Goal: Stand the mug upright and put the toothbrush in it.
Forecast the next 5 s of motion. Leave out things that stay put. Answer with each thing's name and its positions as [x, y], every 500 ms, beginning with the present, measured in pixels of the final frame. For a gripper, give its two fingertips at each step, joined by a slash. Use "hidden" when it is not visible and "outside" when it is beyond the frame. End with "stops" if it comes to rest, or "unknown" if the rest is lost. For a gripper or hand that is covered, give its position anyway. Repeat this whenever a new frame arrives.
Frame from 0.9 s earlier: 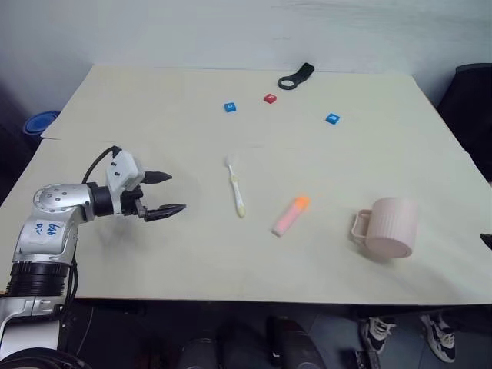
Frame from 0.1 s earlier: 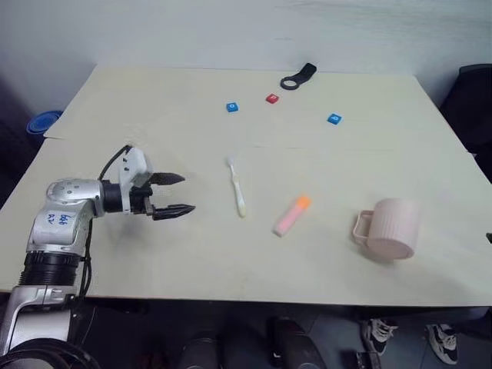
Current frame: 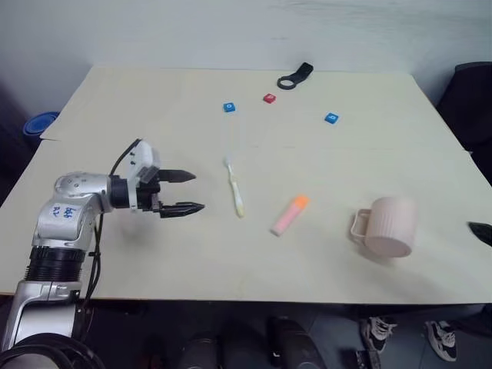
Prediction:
pink glue stick with orange cap: [290, 215] [292, 217] [289, 214] [281, 211] [281, 209] [384, 194] [489, 218] [464, 230] [474, 234] stops
pink ribbed mug: [388, 227] [391, 229] [388, 226] [384, 225] [383, 224] [392, 228] [394, 225] [392, 225] [402, 229] [407, 226] [411, 223]
white and yellow toothbrush: [234, 188] [237, 189] [233, 188] [229, 188] [228, 188] [235, 188] [238, 186] [236, 186] [244, 187] stops
left gripper: [196, 177]/[204, 206] [221, 195]/[214, 234] [213, 194]/[204, 234] [213, 190]/[207, 229] [214, 183]/[209, 223] [233, 177]/[229, 217] [262, 168]/[258, 210] [267, 164]/[260, 204] [263, 171]/[257, 211] [261, 169]/[256, 210] [259, 168]/[255, 208]
right gripper: [467, 223]/[490, 209] [304, 231]/[333, 217] [274, 208]/[294, 210] [271, 203]/[288, 203] [272, 202]/[286, 200] [373, 189]/[387, 188] [480, 207]/[490, 206] [448, 154]/[450, 146] [351, 220]/[373, 218] [359, 223]/[375, 218] [367, 225]/[377, 219]

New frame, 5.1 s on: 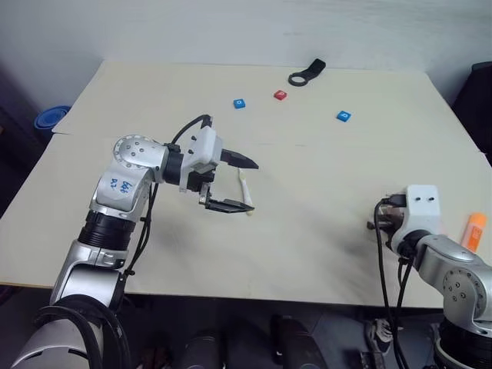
pink glue stick with orange cap: [474, 234] [468, 231] [466, 231] [466, 231] [467, 232] [466, 231] [473, 234] [479, 241] [483, 244] [483, 244] hidden
pink ribbed mug: [411, 221] [334, 189] [275, 167] [309, 187] [298, 178] [292, 173] [300, 176] [306, 178] stops
white and yellow toothbrush: [244, 187] [241, 186] [239, 186] [240, 187] [241, 187] [240, 187] [244, 186] [250, 186] [253, 186] [250, 186] [236, 135]
left gripper: [259, 168]/[255, 208] [237, 156]/[239, 196] [222, 148]/[228, 188] [233, 158]/[235, 197] [238, 161]/[240, 200] [236, 161]/[238, 200] [209, 162]/[229, 178] [224, 170]/[246, 175] [242, 168]/[261, 168] [246, 172]/[253, 172] [233, 123]/[239, 126]
right gripper: [367, 224]/[378, 218] [301, 195]/[312, 192] [252, 184]/[263, 181] [256, 206]/[278, 192] [258, 199]/[278, 191] [261, 201]/[274, 194] [300, 219]/[317, 204] [308, 213]/[331, 186] [302, 201]/[332, 164] [299, 204]/[330, 166] [320, 199]/[351, 165]

